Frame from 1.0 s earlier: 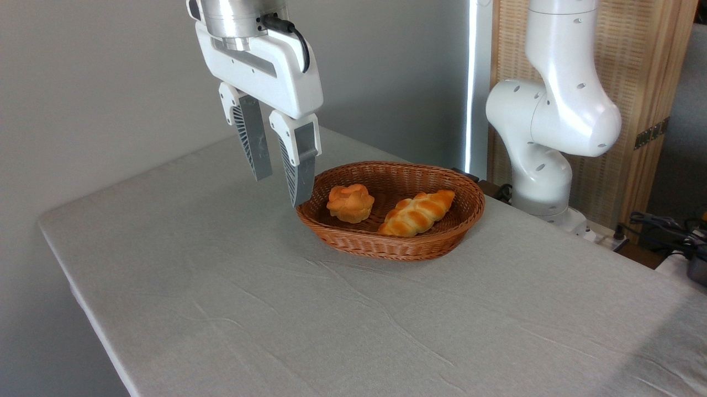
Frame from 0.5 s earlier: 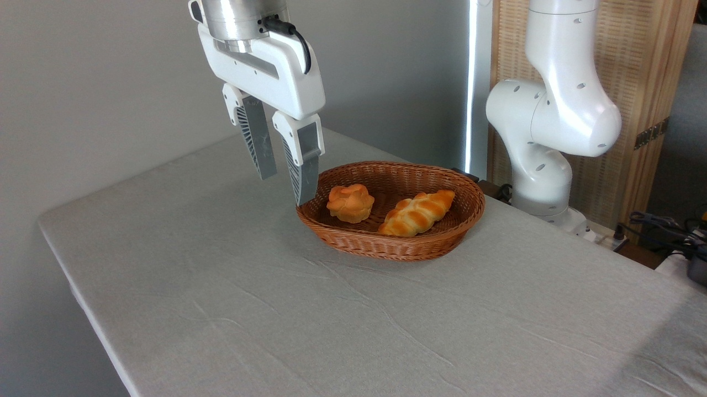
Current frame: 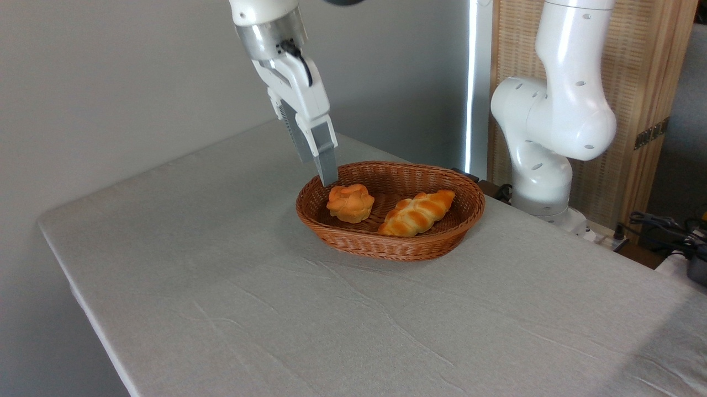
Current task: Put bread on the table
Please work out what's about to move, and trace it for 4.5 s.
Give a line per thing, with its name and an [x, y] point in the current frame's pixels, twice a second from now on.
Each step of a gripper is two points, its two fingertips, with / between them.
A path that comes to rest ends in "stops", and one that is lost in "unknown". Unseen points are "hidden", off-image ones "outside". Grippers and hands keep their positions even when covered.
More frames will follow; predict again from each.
round orange bread bun: [350, 203] [350, 203] [350, 203] [348, 202] [308, 186] [278, 208] [253, 240] [233, 266] stops
robot gripper: [330, 183]/[308, 161] [350, 199]/[334, 177] [352, 208]/[337, 187] [349, 204]/[341, 193] [310, 185]/[305, 177] [285, 192]/[274, 181] [265, 205]/[246, 190] [255, 214]/[228, 195] [285, 202]/[250, 181] [299, 198]/[260, 176]

